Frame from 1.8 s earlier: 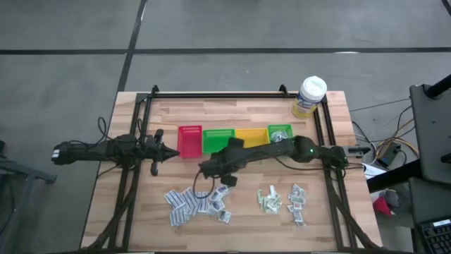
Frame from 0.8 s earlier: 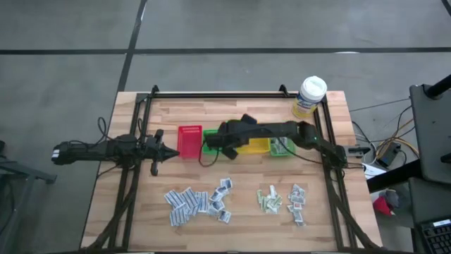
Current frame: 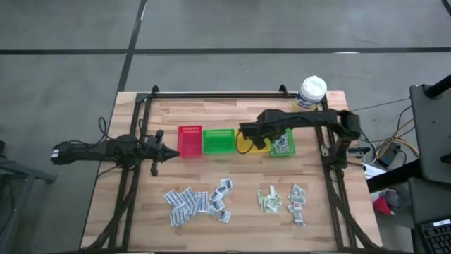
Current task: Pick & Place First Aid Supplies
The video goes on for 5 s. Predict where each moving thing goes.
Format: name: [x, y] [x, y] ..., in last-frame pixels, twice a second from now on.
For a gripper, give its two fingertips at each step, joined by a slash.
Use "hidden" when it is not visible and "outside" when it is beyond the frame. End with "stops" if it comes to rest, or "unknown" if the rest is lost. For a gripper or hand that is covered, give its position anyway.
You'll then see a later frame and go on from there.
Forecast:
robot's right gripper: [276, 133]/[276, 133] [282, 143]/[282, 143] [283, 145]/[283, 145] [282, 145]/[282, 145] [280, 150]/[283, 149] [273, 149]/[276, 148] [257, 166]/[259, 164] [240, 174]/[240, 172] [231, 179]/[231, 176] [228, 181]/[227, 176] [228, 185]/[227, 178]

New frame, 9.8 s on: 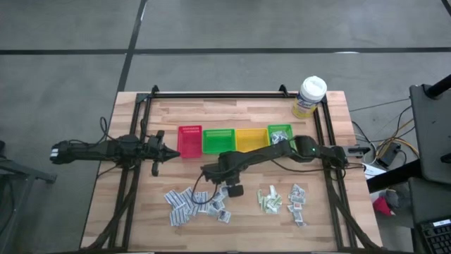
blue and white wipe packet: [225, 189] [226, 186] [228, 182] [232, 179] hidden hidden hidden hidden hidden hidden hidden
robot's right gripper: [231, 179]/[230, 175] [231, 176]/[231, 175] [237, 167]/[237, 167] [245, 168]/[245, 168] [247, 176]/[247, 176] [245, 167]/[245, 167] [246, 173]/[246, 173] [255, 184]/[255, 184] [273, 172]/[273, 172] [296, 158]/[296, 158] [296, 137]/[296, 137]

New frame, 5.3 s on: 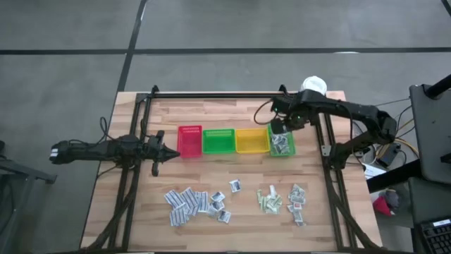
blue and white wipe packet: [283, 129] [283, 131] [281, 137] [280, 140] [280, 140] [280, 140] hidden hidden hidden [280, 138] hidden
robot's right gripper: [290, 130]/[290, 130] [288, 132]/[288, 132] [287, 142]/[287, 142] [284, 142]/[284, 142] [284, 141]/[284, 141] [284, 141]/[284, 141] [282, 141]/[282, 141] [280, 141]/[284, 140] [283, 142]/[286, 141] [285, 138]/[287, 138] [281, 139]/[282, 138]

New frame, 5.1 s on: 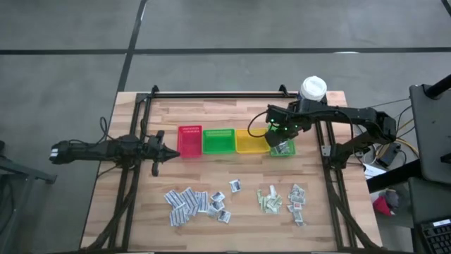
robot's right gripper: [281, 139]/[282, 138] [266, 152]/[267, 151] [241, 175]/[242, 174] [236, 183]/[237, 181] [233, 192]/[233, 191] [237, 195]/[237, 194] [239, 195]/[238, 191] [238, 191]/[238, 186] [237, 194]/[236, 188] stops

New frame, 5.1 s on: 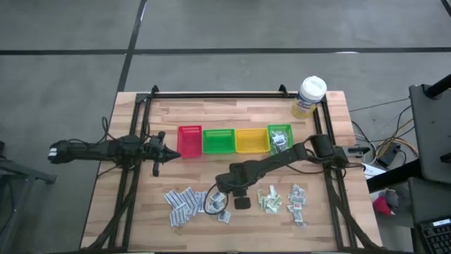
robot's right gripper: [237, 194]/[237, 191] [236, 191]/[235, 191] [236, 190]/[236, 190] [246, 188]/[246, 188] [260, 182]/[260, 182] [272, 174]/[272, 174] [282, 155]/[282, 155] [286, 140]/[286, 140] [283, 139]/[283, 139] [278, 141]/[278, 141] [277, 140]/[278, 140]

